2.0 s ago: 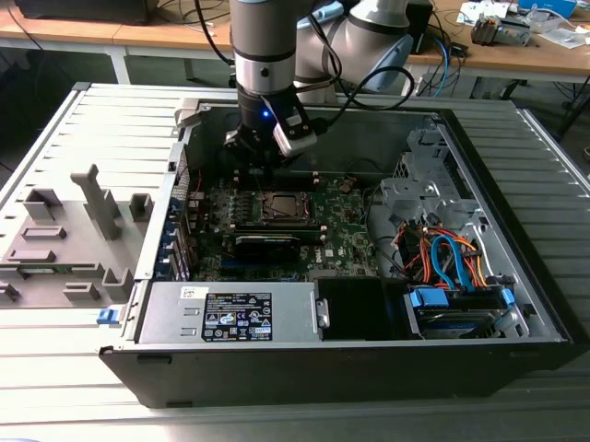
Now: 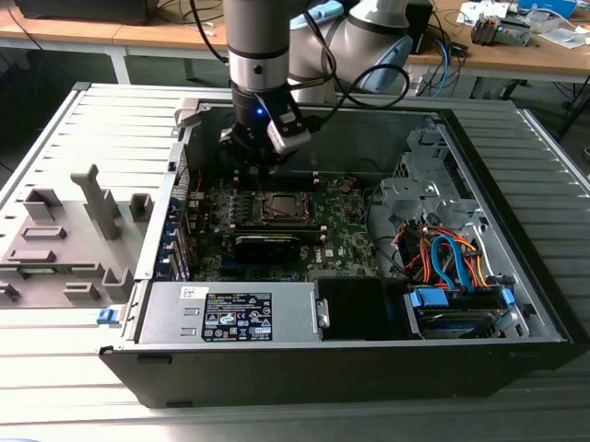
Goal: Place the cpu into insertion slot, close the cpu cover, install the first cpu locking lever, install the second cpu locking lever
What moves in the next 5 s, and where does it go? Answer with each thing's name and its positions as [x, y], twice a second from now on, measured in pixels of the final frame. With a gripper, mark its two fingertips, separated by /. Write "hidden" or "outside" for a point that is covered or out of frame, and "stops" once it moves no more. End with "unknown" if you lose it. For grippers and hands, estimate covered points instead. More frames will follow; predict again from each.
gripper: [265, 182]/[265, 182] [263, 182]/[262, 182] [260, 181]/[259, 181] [258, 181]/[258, 181] [256, 180]/[256, 180] [255, 180]/[254, 180] [253, 179]/[252, 179] [251, 179]/[251, 179] [250, 179]/[249, 179] [248, 178]/[248, 178] [245, 177]/[245, 177]

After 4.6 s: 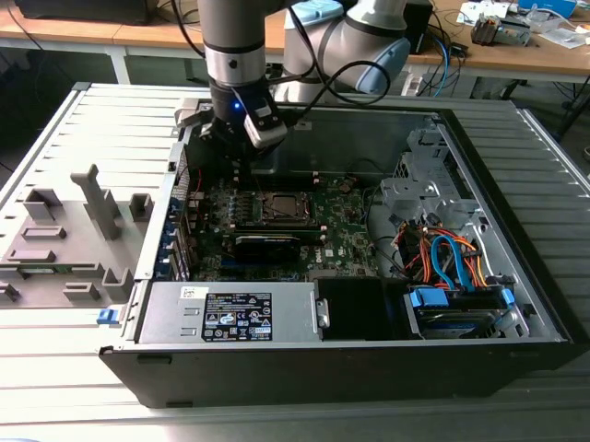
gripper: [248, 177]/[247, 177] [244, 177]/[244, 177] [243, 174]/[243, 174] [243, 171]/[243, 171] [243, 171]/[243, 171] [244, 171]/[244, 171] [247, 171]/[247, 171] [251, 171]/[251, 171] [254, 171]/[253, 171] [257, 171]/[257, 171] [259, 171]/[259, 171]

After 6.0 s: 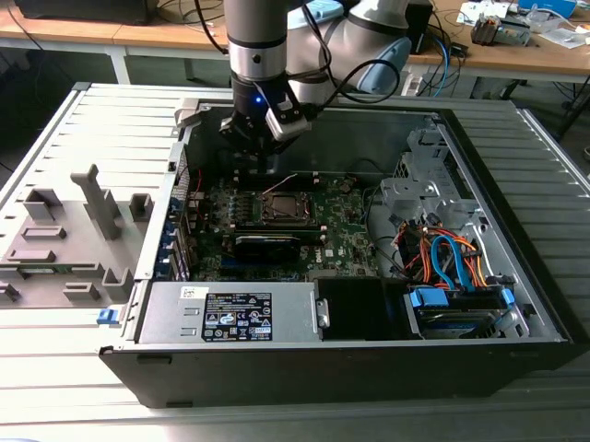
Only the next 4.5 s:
gripper: [264, 171]/[264, 171] [267, 171]/[267, 171] [270, 171]/[269, 171] [271, 172]/[271, 172] [273, 172]/[273, 172] [274, 172]/[274, 172] [275, 172]/[275, 172] stops

